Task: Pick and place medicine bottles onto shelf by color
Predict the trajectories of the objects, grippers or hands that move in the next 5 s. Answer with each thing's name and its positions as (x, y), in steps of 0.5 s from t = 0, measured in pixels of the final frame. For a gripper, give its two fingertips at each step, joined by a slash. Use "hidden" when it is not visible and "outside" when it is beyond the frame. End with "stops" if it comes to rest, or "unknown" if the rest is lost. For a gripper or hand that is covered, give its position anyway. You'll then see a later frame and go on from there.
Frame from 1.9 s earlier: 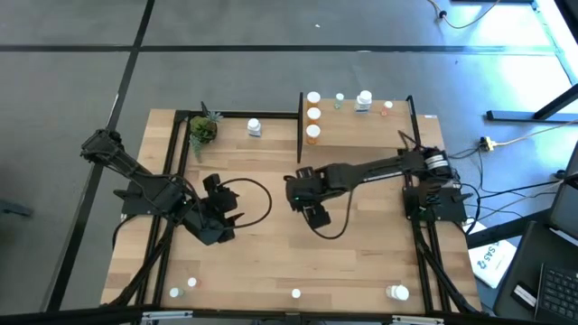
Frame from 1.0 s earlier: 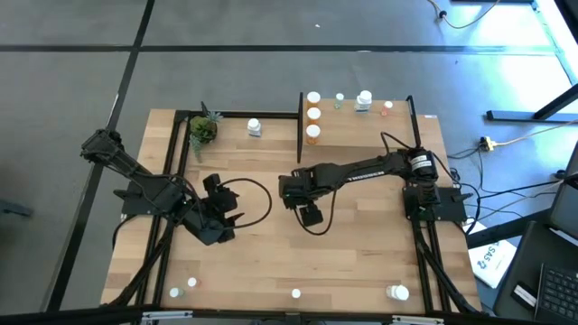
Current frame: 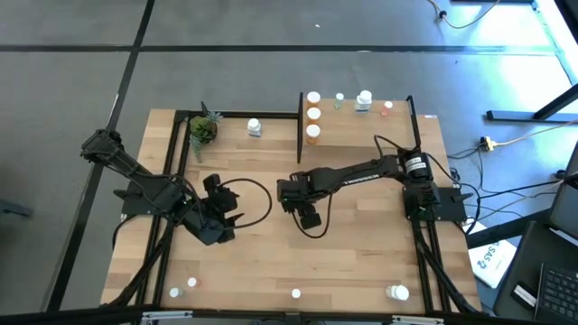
robot's right gripper: (300, 210)/(297, 201) (300, 208)/(298, 201) (304, 209)/(302, 202) (314, 202)/(311, 195) (323, 169)/(322, 160) (334, 122)/(337, 115) (335, 112)/(339, 107) (337, 110)/(341, 104) (340, 126)/(344, 120) (334, 117)/(338, 112) (336, 114)/(341, 109)

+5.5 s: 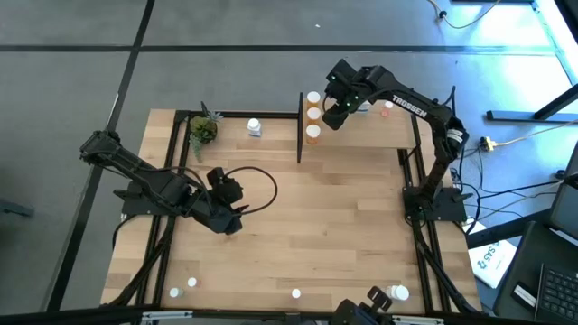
robot's right gripper: (336, 114)/(340, 110) (337, 115)/(341, 111) (335, 116)/(339, 111) (335, 116)/(339, 111) (334, 116)/(339, 111) (334, 116)/(339, 111) (335, 116)/(339, 111) (333, 117)/(340, 110) (334, 109)/(341, 102) (335, 118)/(340, 108) (336, 157)/(337, 144)

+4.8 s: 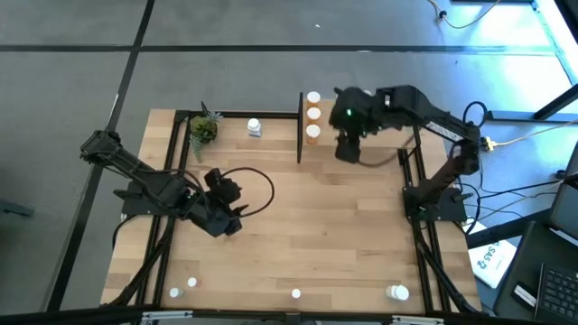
robot's left gripper: (241, 190)/(248, 205) (232, 218)/(236, 233) (211, 250)/(209, 267) (197, 267)/(197, 285) (190, 274)/(190, 291) (191, 274)/(192, 291) (193, 273)/(194, 290) stops
robot's right gripper: (336, 138)/(339, 126) (331, 189)/(329, 176) (323, 216)/(318, 202) (322, 216)/(318, 202) (320, 216)/(315, 202) (320, 216)/(315, 202) (319, 219)/(315, 206) (319, 226)/(313, 214) stops

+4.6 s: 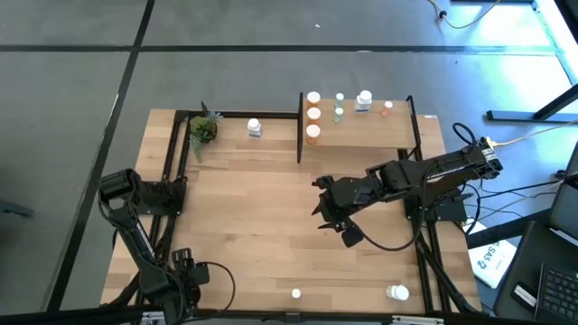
robot's left gripper: (194, 271)/(196, 287) (194, 271)/(196, 286) (195, 275)/(196, 281) (208, 266)/(209, 272) (242, 248)/(242, 253) (272, 224)/(271, 230) (280, 210)/(280, 216) stops
robot's right gripper: (318, 228)/(313, 216) (318, 228)/(313, 216) (318, 228)/(313, 216) (328, 223)/(322, 210) (337, 207)/(333, 193) (335, 188)/(334, 174) stops

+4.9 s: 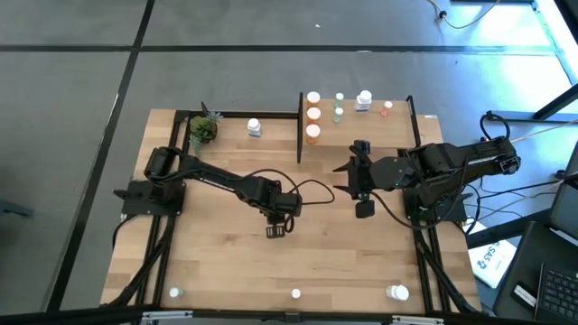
robot's left gripper: (280, 212)/(280, 217) (278, 213)/(279, 218) (278, 213)/(279, 219) (278, 211)/(279, 220) (278, 210)/(279, 221) (279, 201)/(280, 214) (263, 197)/(265, 210) (231, 212)/(236, 226) (218, 219)/(224, 232) (216, 224)/(222, 237) (216, 224)/(222, 237)
robot's right gripper: (333, 187)/(333, 172) (333, 187)/(333, 172) (333, 187)/(333, 172) (333, 187)/(333, 172) (333, 187)/(333, 172) (333, 187)/(333, 172) (333, 187)/(333, 172) (331, 186)/(331, 172) (317, 199)/(314, 185) (299, 214)/(295, 202) (291, 217)/(287, 206)

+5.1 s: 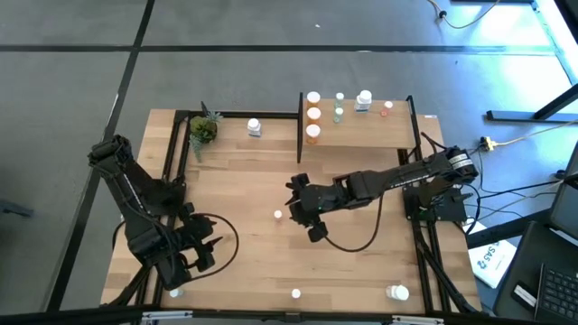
robot's right gripper: (290, 217)/(286, 205) (285, 223)/(280, 209) (281, 226)/(276, 214) (279, 220)/(274, 208) (279, 223)/(273, 211) (278, 223)/(273, 211) (278, 221)/(274, 213) (278, 221)/(276, 214) (283, 222)/(280, 216) (290, 218)/(287, 211) (313, 194)/(311, 186)

